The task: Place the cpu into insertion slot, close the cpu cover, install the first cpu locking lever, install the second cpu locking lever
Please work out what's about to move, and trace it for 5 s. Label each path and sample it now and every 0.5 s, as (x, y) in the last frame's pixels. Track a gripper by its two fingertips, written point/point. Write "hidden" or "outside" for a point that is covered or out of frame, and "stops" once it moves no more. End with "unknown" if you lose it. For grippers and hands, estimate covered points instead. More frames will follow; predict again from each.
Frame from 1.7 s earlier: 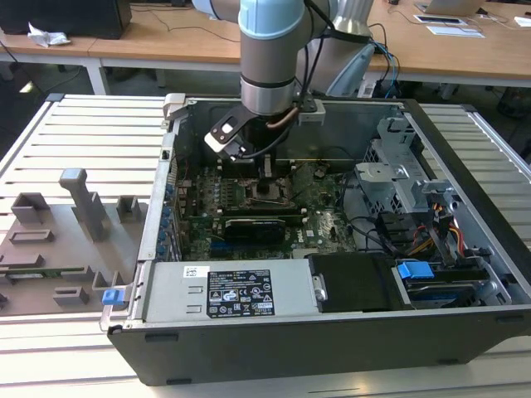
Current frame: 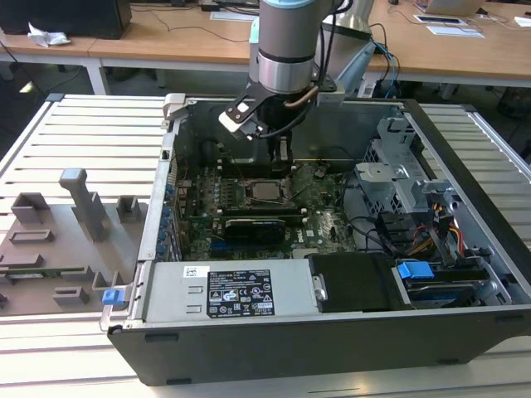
gripper: (275, 178)/(275, 178) (276, 169)/(276, 169) (277, 163)/(277, 163) (278, 158)/(278, 158) (278, 158)/(278, 158) (278, 158)/(278, 158) (278, 158)/(278, 158) (285, 159)/(285, 158) (295, 159)/(295, 159) (306, 160)/(306, 160) (315, 160)/(315, 160)

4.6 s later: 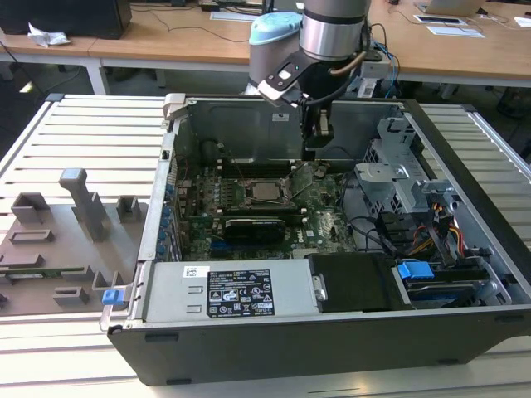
gripper: (307, 160)/(307, 160) (318, 160)/(318, 159) (328, 159)/(327, 159) (339, 159)/(338, 159) (349, 159)/(349, 159) (358, 159)/(358, 158) (367, 158)/(366, 158) (373, 159)/(373, 159) (376, 159)/(376, 159) (374, 161)/(373, 161) (363, 161)/(363, 161)

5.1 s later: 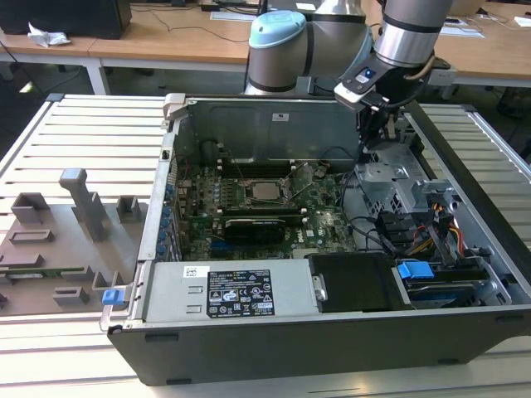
metal cpu cover: (300, 180) (300, 180) (300, 180) (300, 180) (300, 180) (300, 180) (299, 179) (294, 178) (289, 176) (287, 176) (280, 181)
gripper: (360, 162)/(360, 161) (342, 163)/(342, 163) (332, 167)/(332, 167) (327, 171)/(327, 171) (322, 175)/(322, 175) (318, 175)/(318, 175) (315, 175)/(315, 175) (311, 175)/(311, 175) (306, 175)/(306, 175) (299, 175)/(299, 175) (295, 176)/(295, 175)

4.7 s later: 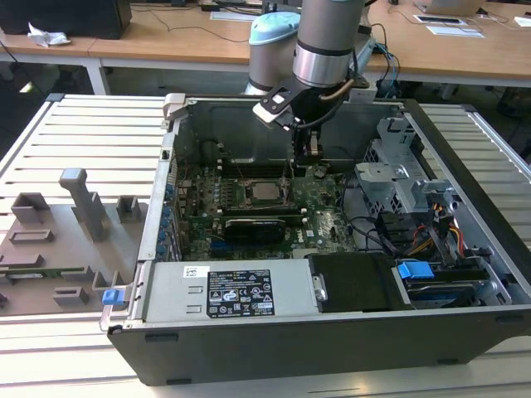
metal cpu cover: (286, 176) (275, 185) (266, 192) stops
gripper: (298, 176)/(298, 175) (293, 176)/(293, 175) (289, 176)/(289, 175) (283, 176)/(283, 175) (278, 176)/(278, 175) (274, 176)/(274, 176) (270, 176)/(270, 176) (266, 176)/(266, 176) (263, 177)/(263, 176) (261, 178)/(261, 178) (259, 182)/(259, 182)

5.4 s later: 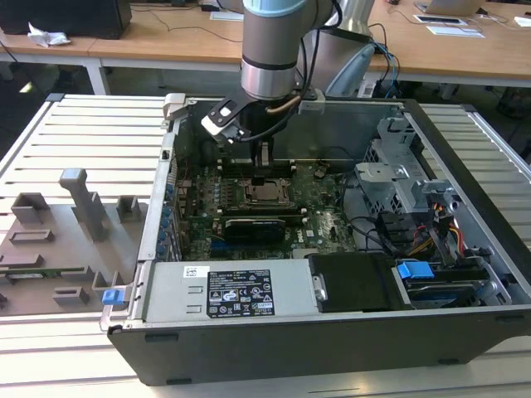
gripper: (257, 184)/(257, 184) (253, 188)/(253, 188) (251, 191)/(251, 191) (251, 192)/(251, 192) (250, 193)/(250, 193) (252, 194)/(252, 193) (258, 192)/(258, 191) (258, 185)/(258, 185) (267, 187)/(267, 187) (273, 190)/(273, 190) (274, 189)/(274, 188)

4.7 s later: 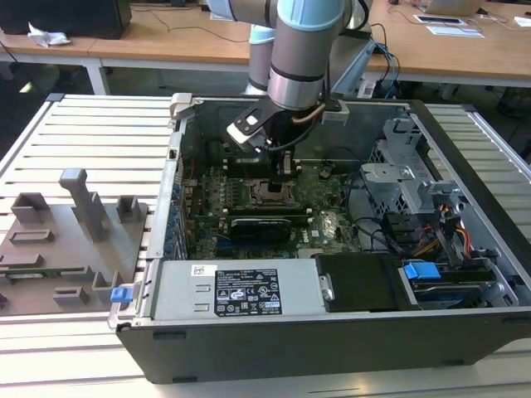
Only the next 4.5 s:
gripper: (274, 191)/(274, 191) (275, 185)/(275, 184) (276, 173)/(276, 173) (277, 169)/(277, 169) stops

